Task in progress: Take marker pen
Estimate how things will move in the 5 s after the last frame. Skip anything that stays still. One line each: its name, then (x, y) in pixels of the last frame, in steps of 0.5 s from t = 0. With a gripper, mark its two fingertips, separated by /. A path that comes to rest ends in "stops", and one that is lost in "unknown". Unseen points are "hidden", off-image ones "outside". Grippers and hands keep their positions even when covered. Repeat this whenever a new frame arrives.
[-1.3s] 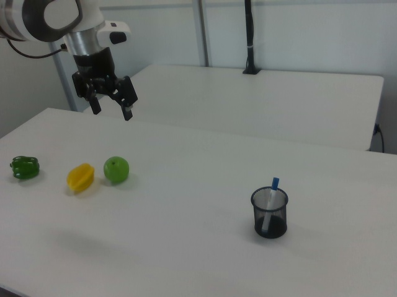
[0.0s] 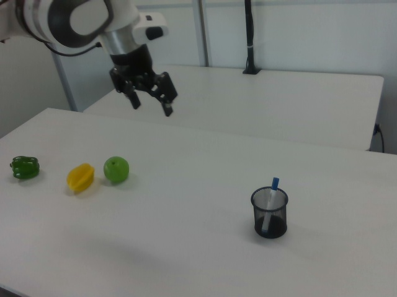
blue and white marker pen: (270, 205) (270, 205) (270, 205) (270, 205) (270, 205) (270, 205) (270, 195) (269, 177) (267, 159) (240, 150) (184, 149)
gripper: (168, 113)/(138, 107) (233, 125)/(204, 119) (273, 155)/(245, 148) (283, 174)/(263, 168) (283, 181)/(268, 177) (284, 185)/(270, 182) (279, 184)/(274, 183) (280, 179)/(276, 178) (283, 146)/(278, 145) (256, 110)/(250, 109) (177, 110)/(172, 108)

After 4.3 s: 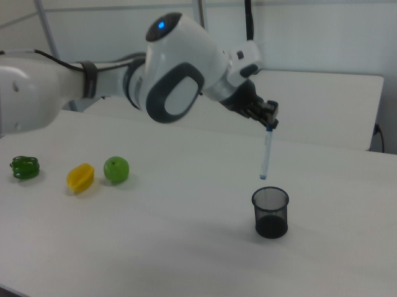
blue and white marker pen: (267, 150) (210, 149) (153, 149) (113, 158) (115, 192) (123, 199) (130, 206) (139, 212) (149, 214) (151, 215) (155, 216)
gripper: (276, 125)/(270, 124) (217, 105)/(212, 104) (152, 114)/(148, 111) (128, 146)/(125, 143) (132, 174)/(128, 172) (142, 185)/(137, 184) (148, 192)/(143, 191) (150, 196)/(144, 195) (159, 187)/(136, 184) (142, 144)/(119, 137) (105, 110)/(85, 98)

